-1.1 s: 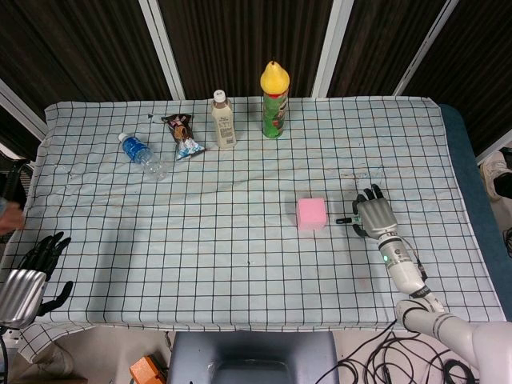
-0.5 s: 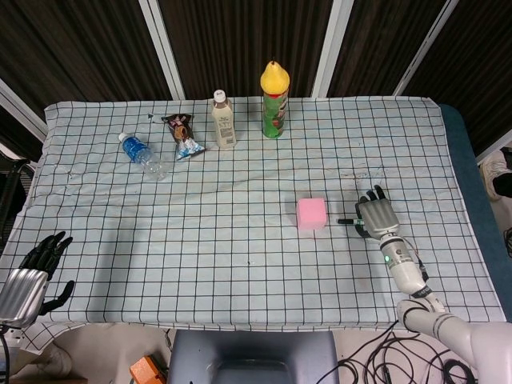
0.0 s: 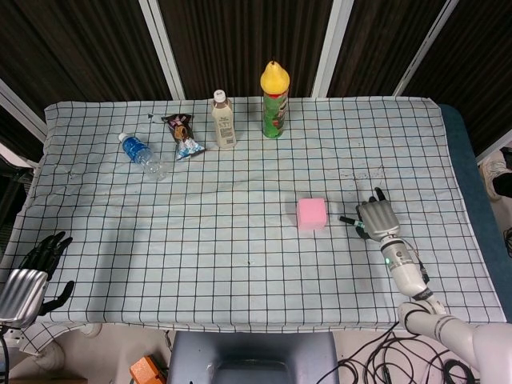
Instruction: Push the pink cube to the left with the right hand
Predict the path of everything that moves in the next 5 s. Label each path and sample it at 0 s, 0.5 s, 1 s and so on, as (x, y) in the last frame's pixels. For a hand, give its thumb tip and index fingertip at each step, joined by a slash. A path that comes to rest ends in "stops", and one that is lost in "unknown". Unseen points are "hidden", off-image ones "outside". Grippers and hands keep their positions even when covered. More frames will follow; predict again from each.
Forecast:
pink cube: (311, 214) (311, 214) (311, 214) (311, 214) (301, 216) (274, 223) (241, 236) (229, 248) stops
green marker with black cap: (362, 225) (360, 223) (357, 224) (353, 218) (338, 215) (310, 217) (273, 222) (258, 226) (330, 222) (343, 228) (345, 225)
left robot hand: (72, 282)/(71, 238) (70, 282)/(70, 238) (70, 282)/(69, 238) (69, 282)/(69, 238) (69, 281)/(68, 237) (66, 281)/(64, 237) (61, 283)/(58, 238) (56, 283)/(52, 238) (59, 283)/(55, 238) (64, 284)/(61, 239) (63, 284)/(61, 239)
right robot hand: (358, 225)/(358, 210) (356, 223)/(354, 208) (352, 223)/(351, 208) (347, 219)/(348, 203) (331, 217)/(328, 200) (303, 219)/(298, 203) (265, 223)/(260, 210) (249, 226)/(245, 214) (322, 223)/(318, 209) (337, 229)/(333, 213) (345, 232)/(339, 208)

